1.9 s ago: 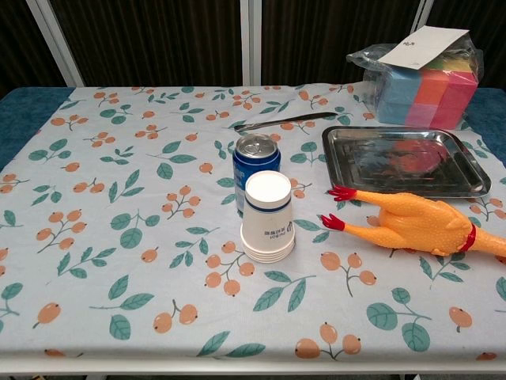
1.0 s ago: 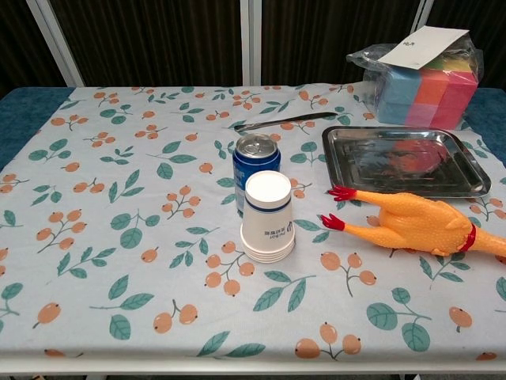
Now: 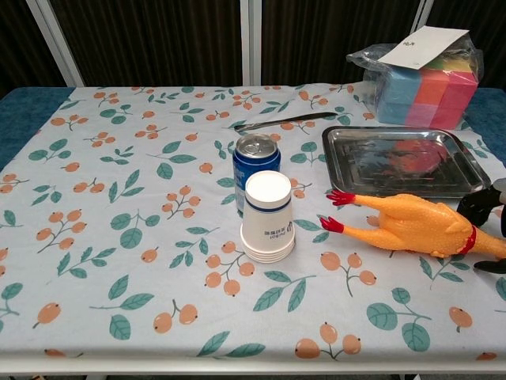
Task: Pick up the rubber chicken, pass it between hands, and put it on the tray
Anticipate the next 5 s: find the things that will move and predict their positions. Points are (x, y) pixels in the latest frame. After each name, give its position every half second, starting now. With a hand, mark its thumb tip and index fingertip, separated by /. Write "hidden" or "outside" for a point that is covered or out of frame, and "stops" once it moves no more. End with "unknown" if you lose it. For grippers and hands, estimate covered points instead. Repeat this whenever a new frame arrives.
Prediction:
orange rubber chicken: (433, 229) (439, 203) (443, 79) (337, 24) (250, 28) (214, 34) (203, 37) (197, 41) (195, 41) (199, 28) (199, 31)
left black robot hand: outside outside outside (51, 27)/(32, 0) (108, 47)/(97, 13) (148, 64)/(139, 20) (162, 70)/(150, 28) (163, 64)/(149, 37) (159, 63)/(146, 34) (159, 54)/(145, 16) (166, 61)/(150, 19)
right black robot hand: (475, 265)/(470, 227) (486, 220)/(479, 196) outside (353, 28)/(365, 8) (283, 36)/(294, 16) (242, 42)/(254, 19) (229, 46)/(242, 22) (223, 52)/(237, 26) (222, 53)/(236, 28) (232, 43)/(245, 18) (232, 45)/(245, 20)

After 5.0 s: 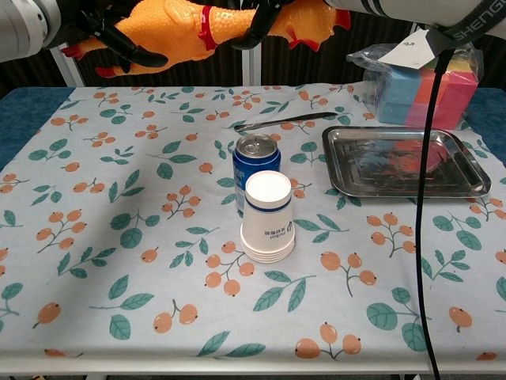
orange rubber chicken: (199, 31) (198, 38) (199, 40) (201, 39) (202, 39) (200, 44) (204, 43) (226, 31) (307, 34) (410, 86) (417, 128)
left black robot hand: (166, 61)/(150, 19) (166, 57)/(153, 30) (167, 64)/(155, 34) (167, 62)/(156, 24) (170, 66)/(159, 21) (171, 64)/(160, 35) (168, 64)/(158, 31) (152, 70)/(142, 13) (103, 77)/(87, 10) (63, 90)/(53, 10) (62, 98)/(73, 8)
right black robot hand: (232, 45)/(245, 20) (230, 52)/(238, 27) (234, 50)/(245, 25) (235, 51)/(246, 25) (233, 53)/(242, 26) (227, 56)/(236, 29) (228, 58)/(239, 29) (262, 45)/(274, 19) (340, 53)/(350, 26) (441, 106)/(447, 77) (445, 154)/(449, 121)

